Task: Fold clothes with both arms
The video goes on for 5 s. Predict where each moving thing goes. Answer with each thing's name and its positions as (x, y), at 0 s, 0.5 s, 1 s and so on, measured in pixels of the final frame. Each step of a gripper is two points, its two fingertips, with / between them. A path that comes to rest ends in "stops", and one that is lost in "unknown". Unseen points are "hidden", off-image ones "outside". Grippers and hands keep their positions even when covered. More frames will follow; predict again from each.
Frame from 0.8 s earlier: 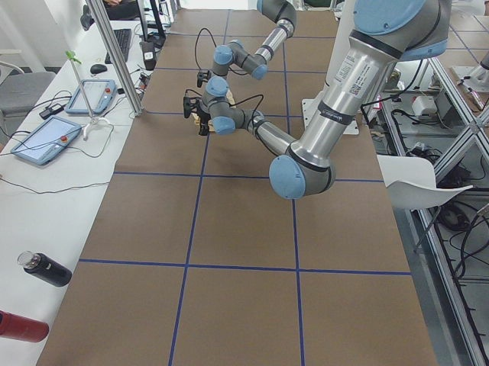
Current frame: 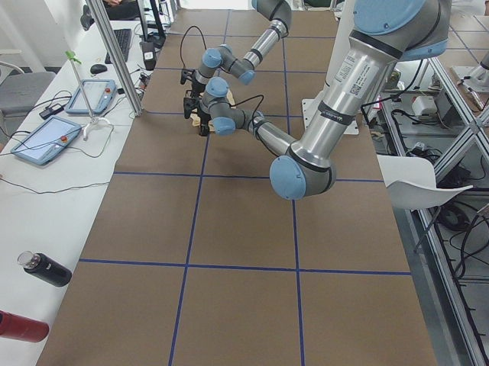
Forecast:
robot's left gripper: (201, 134)/(200, 117) (201, 137)/(200, 119) (196, 144)/(196, 126) (191, 163)/(197, 144) (177, 187)/(184, 167) (180, 219)/(189, 198) (185, 239)/(196, 218) (189, 257)/(203, 235) (203, 270)/(215, 244) stops
robot's right gripper: (190, 109)/(191, 97) (183, 105)/(184, 93) (182, 91)/(182, 80) (193, 62)/(193, 52) (207, 40)/(207, 31) (211, 31)/(212, 23) (217, 21)/(218, 13) (230, 6)/outside (244, 4)/outside (249, 6)/(249, 1) (249, 5)/outside

